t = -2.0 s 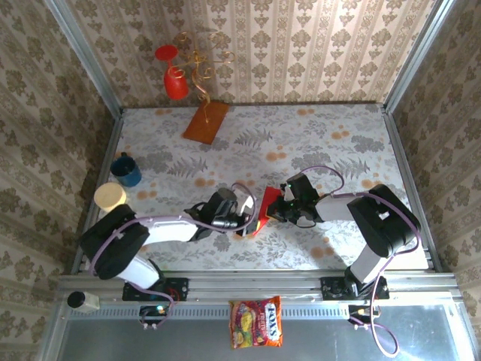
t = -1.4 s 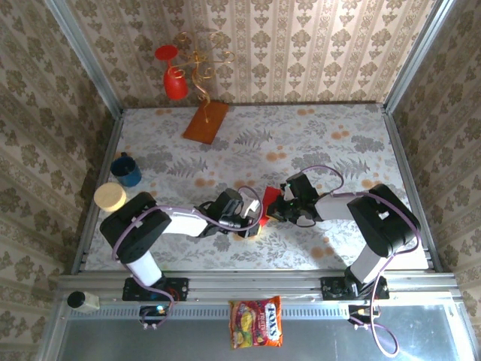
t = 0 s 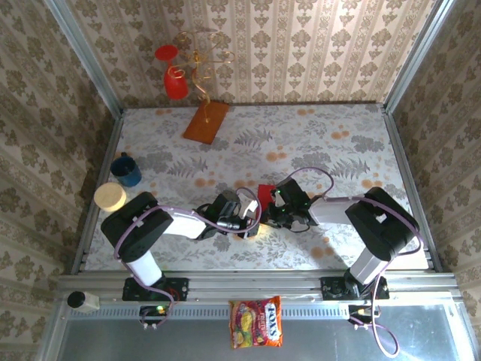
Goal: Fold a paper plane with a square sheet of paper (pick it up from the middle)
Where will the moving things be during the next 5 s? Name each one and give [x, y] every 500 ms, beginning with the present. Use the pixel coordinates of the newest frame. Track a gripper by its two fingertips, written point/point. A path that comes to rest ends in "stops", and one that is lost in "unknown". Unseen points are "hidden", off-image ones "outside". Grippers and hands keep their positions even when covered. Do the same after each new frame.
red folded paper: [265, 204] [264, 203] [265, 196] [267, 189] [265, 196] [262, 207] stops
robot's right gripper: [261, 223]/[261, 223] [262, 216]/[262, 216] [263, 209]/[263, 209] [267, 196]/[267, 196] [266, 208]/[266, 208] [263, 216]/[263, 216] [263, 214]/[265, 215] [263, 210]/[268, 212] [269, 205]/[269, 206] [271, 198]/[272, 199] [274, 195]/[275, 195]

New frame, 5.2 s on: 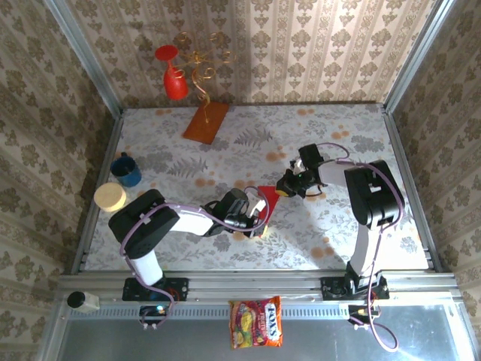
robot's left gripper: [266, 229]/[266, 229] [266, 229]/[266, 229] [265, 229]/[265, 229] [260, 220]/[261, 220] [242, 198]/[248, 198] [250, 191]/[256, 191] [252, 191]/[258, 190] [258, 194]/[264, 194] [258, 195]/[264, 195] [255, 195]/[261, 194] [253, 191]/[260, 191]
robot's right gripper: [277, 192]/[278, 192] [296, 180]/[296, 181] [280, 187]/[281, 188] [272, 198]/[273, 199] [272, 199]/[272, 199] [274, 202]/[274, 202] [277, 198]/[277, 198] [280, 203]/[280, 203] stops

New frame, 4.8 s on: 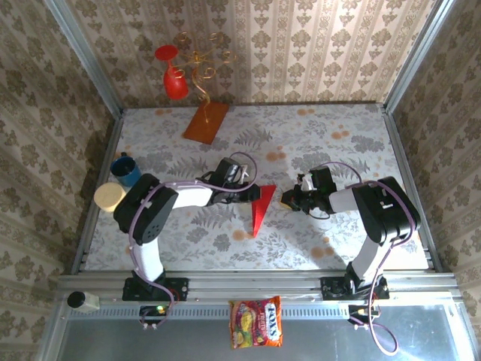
red folded paper: [262, 204] [262, 204] [262, 204] [265, 204] [265, 204] [254, 198] [237, 196] [237, 200] [237, 205] [235, 205] [233, 206]
robot's left gripper: [252, 195]/[260, 194] [250, 190]/[258, 189] [253, 192]/[261, 192] [260, 193]/[265, 193] [265, 201]/[267, 201] [254, 187]/[254, 187] [235, 191]/[235, 191] [234, 195]/[239, 195] [235, 197]/[244, 199] [228, 203]/[237, 205] [226, 202]/[238, 203]
robot's right gripper: [279, 203]/[279, 203] [277, 202]/[277, 202] [276, 201]/[276, 201] [276, 201]/[276, 201] [276, 201]/[276, 201] [278, 198]/[278, 198] [278, 213]/[278, 213] [276, 216]/[276, 216] stops

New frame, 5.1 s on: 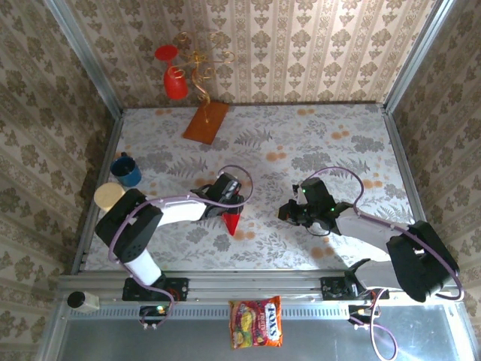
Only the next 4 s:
red folded paper: [232, 206] [243, 199] [244, 200] [247, 199] [253, 197] stops
robot's left gripper: [227, 201]/[239, 202] [239, 193]/[251, 195] [239, 192]/[253, 195] [242, 192]/[255, 196] [243, 187]/[257, 191] [239, 190]/[253, 193] [225, 170]/[242, 173] [158, 159]/[187, 157] [128, 174]/[156, 169]
robot's right gripper: [278, 217]/[278, 217] [280, 218]/[280, 218] [280, 217]/[280, 217] [280, 215]/[280, 215] [279, 214]/[279, 214] [279, 214]/[279, 214] [278, 202]/[286, 206] [316, 163]/[341, 173] [337, 164]/[364, 172]

